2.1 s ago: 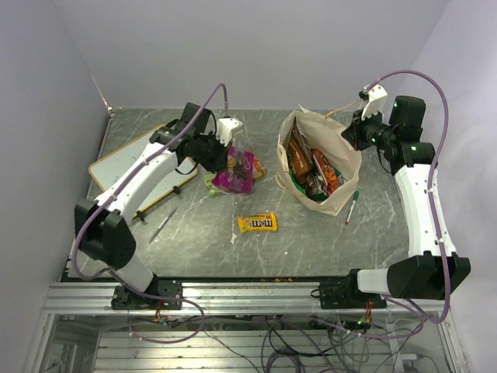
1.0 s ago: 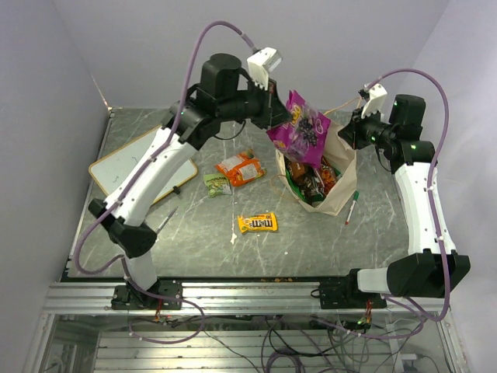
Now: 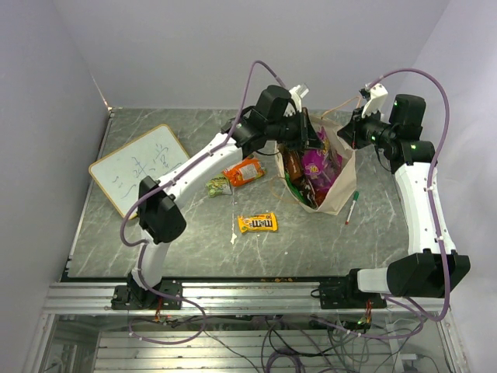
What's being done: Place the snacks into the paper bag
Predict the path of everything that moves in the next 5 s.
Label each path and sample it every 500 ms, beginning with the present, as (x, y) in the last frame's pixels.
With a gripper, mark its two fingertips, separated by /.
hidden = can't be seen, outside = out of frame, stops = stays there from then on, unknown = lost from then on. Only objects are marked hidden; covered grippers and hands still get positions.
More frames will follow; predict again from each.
purple snack bag: (320, 162) (324, 166) (328, 169) (330, 171) stops
robot's left gripper: (324, 146)/(325, 146) (329, 153)/(332, 153) (327, 150)/(340, 150) (320, 131)/(334, 144) (267, 135)/(281, 161) (205, 128)/(227, 146) (191, 154)/(213, 159) (197, 163)/(218, 166) (199, 168)/(220, 170) (201, 174)/(221, 174) (208, 178)/(227, 175)
robot's right gripper: (338, 132)/(338, 132) (338, 132)/(338, 132) (341, 131)/(341, 131) (345, 130)/(345, 130) (346, 130)/(346, 130) stops

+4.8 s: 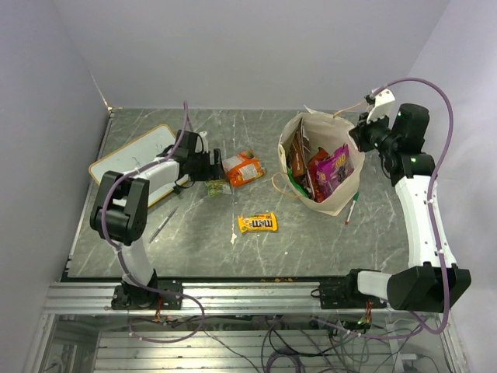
orange snack bag: (241, 169) (241, 169) (241, 169) (244, 168) (242, 160) (231, 145) (224, 136) (228, 130) (238, 126) (245, 118) (250, 109)
robot's left gripper: (205, 179)/(225, 177) (213, 172)/(230, 169) (217, 176)/(231, 172) (224, 174)/(231, 172) (225, 161)/(226, 161) (223, 144)/(223, 144) (217, 130)/(217, 130) (221, 129)/(222, 129) (229, 117)/(229, 117) (235, 105)/(236, 105) (240, 92)/(241, 92)

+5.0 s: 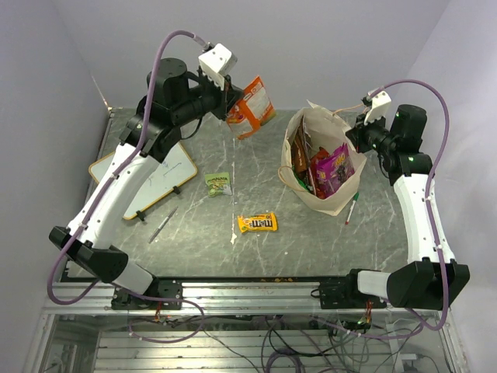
orange snack bag: (250, 109) (267, 110) (286, 115) (306, 131) (317, 130) (317, 141) (315, 151) (317, 157) stops
robot's left gripper: (241, 92)/(241, 92) (261, 86)/(261, 87) (284, 95)/(284, 95) (309, 107)/(310, 107) (321, 105)/(322, 105) (315, 110)/(315, 110) (325, 131)/(326, 131) (331, 146)/(332, 147) (323, 142)/(325, 142) (325, 142)/(333, 148) (297, 133)/(307, 147)

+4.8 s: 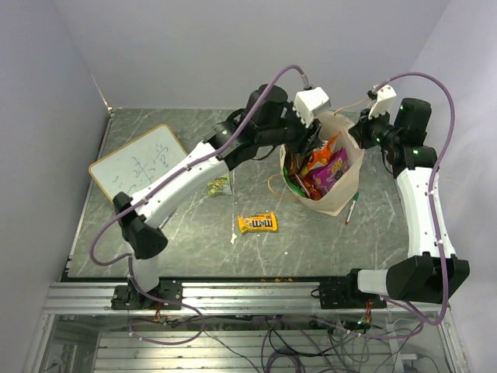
yellow M&M's packet: (257, 222) (257, 222) (257, 222) (258, 222) (258, 222) (256, 221) (252, 215) (264, 184) (308, 156) (330, 156) (330, 175)
robot's left gripper: (312, 130)/(322, 143) (244, 138)/(256, 154) (226, 192)/(235, 215) (244, 215)/(247, 240) (246, 210)/(249, 229) (248, 216)/(248, 218) (239, 212)/(239, 213) (241, 169)/(241, 171) (292, 143)/(293, 144) (321, 160)/(321, 161) (322, 168)/(325, 170)

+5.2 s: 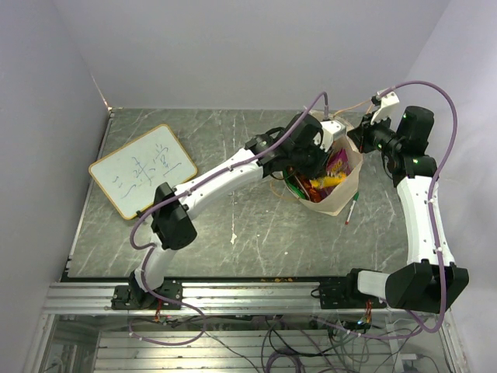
yellow M&M's packet: (328, 181) (326, 195) stops
small green snack packet: hidden hidden (217, 184) (217, 184) (217, 184) (217, 184) (219, 183) (221, 179) (222, 182) (225, 175) (244, 131)
robot's left gripper: (321, 170)/(326, 174) (317, 158)/(330, 174) (273, 120)/(291, 145) (218, 129)/(239, 145) (209, 164)/(226, 176) (204, 177)/(221, 187) (206, 185)/(220, 192) (210, 187)/(215, 189) (212, 189)/(214, 190) (211, 182)/(213, 184) (223, 139)/(225, 141)

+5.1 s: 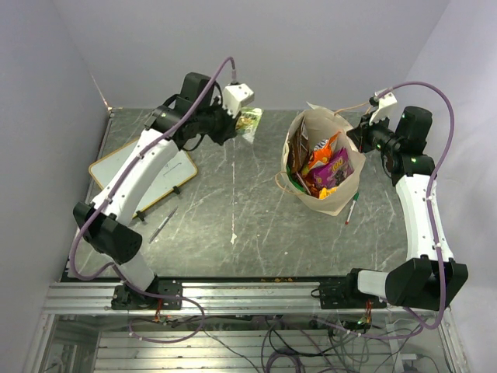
purple snack bag: (332, 171) (331, 172) (331, 174) (334, 173) (334, 173) (335, 172) (335, 171) (335, 170) (339, 162) (344, 152) (344, 152)
orange snack bag: (322, 154) (321, 155) hidden (322, 155) (322, 154) (322, 154) (322, 153) (322, 152) (329, 146) (338, 138) (336, 138)
small green snack packet: (248, 124) (312, 132) (334, 167) (316, 186) (316, 185) (317, 183) (317, 182) (318, 181) (327, 168) (340, 152) (339, 154)
beige paper bag: (323, 160) (322, 162) (322, 162) (322, 162) (323, 162) (323, 162) (323, 161) (322, 160) (326, 156) (332, 152) (333, 152)
robot's left gripper: (232, 132)/(234, 134) (291, 135)/(293, 138) (313, 164)/(315, 167) (308, 155)/(318, 183) (305, 144)/(317, 174) (270, 137)/(290, 162) (272, 148)/(292, 164) (279, 154)/(294, 166) (269, 139)/(288, 155) (257, 131)/(277, 150) (277, 150)/(293, 168)
robot's right gripper: (348, 132)/(348, 132) (348, 132)/(348, 132) (348, 133)/(348, 133) (348, 133)/(348, 133) (348, 134)/(348, 134) (348, 133)/(348, 133) (348, 133)/(348, 133) (347, 133)/(347, 133) (356, 116)/(356, 116) (371, 114)/(371, 114) (363, 119)/(369, 118)

